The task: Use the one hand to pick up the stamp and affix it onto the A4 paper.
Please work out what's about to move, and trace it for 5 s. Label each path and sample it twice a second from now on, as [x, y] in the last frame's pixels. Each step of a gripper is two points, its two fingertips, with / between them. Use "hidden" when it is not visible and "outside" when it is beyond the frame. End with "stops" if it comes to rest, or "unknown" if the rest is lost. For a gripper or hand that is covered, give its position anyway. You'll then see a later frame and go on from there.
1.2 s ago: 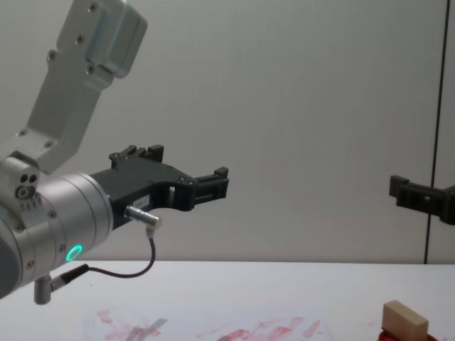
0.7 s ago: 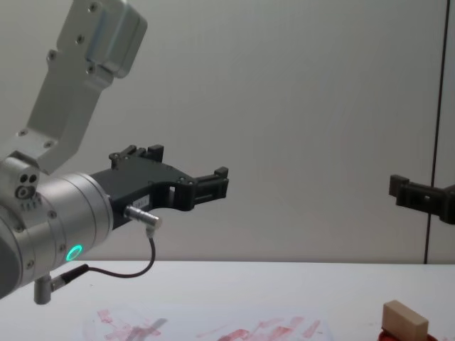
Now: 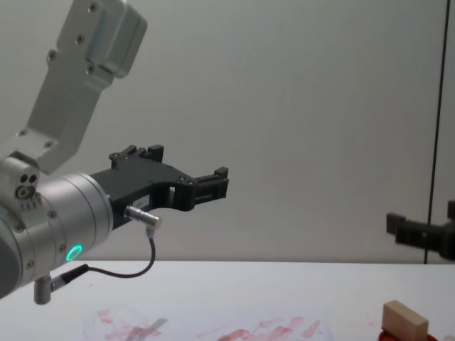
rectangular wooden stamp: [405, 323] [405, 323] [405, 323] [403, 321] [402, 320] [381, 301] [344, 288] [315, 307] [306, 327] [304, 334] [305, 333]
right gripper: [392, 222]/[454, 210] [390, 275]/[446, 258] [389, 308]/[444, 291] [393, 314]/[433, 302] [397, 319]/[423, 312] [379, 302]/[398, 297] [342, 290]/[362, 284] [312, 310]/[332, 303] [302, 329]/[322, 321] [300, 336]/[320, 328] [301, 335]/[320, 327]

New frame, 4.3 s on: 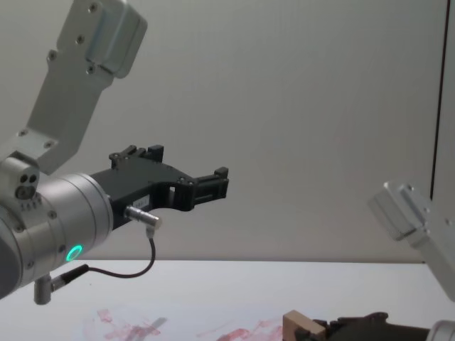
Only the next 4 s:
rectangular wooden stamp: [304, 335] [305, 333] [305, 332] [319, 254] [358, 259] [381, 293] [392, 318] [393, 323] [393, 326]
right gripper: [300, 337]/[319, 329] [301, 336]/[320, 328] [301, 335]/[321, 327] [316, 255]/[336, 250] [354, 260]/[374, 255] [378, 296]/[399, 289] [388, 322]/[409, 315] [385, 336]/[416, 323] [369, 302]/[418, 282]

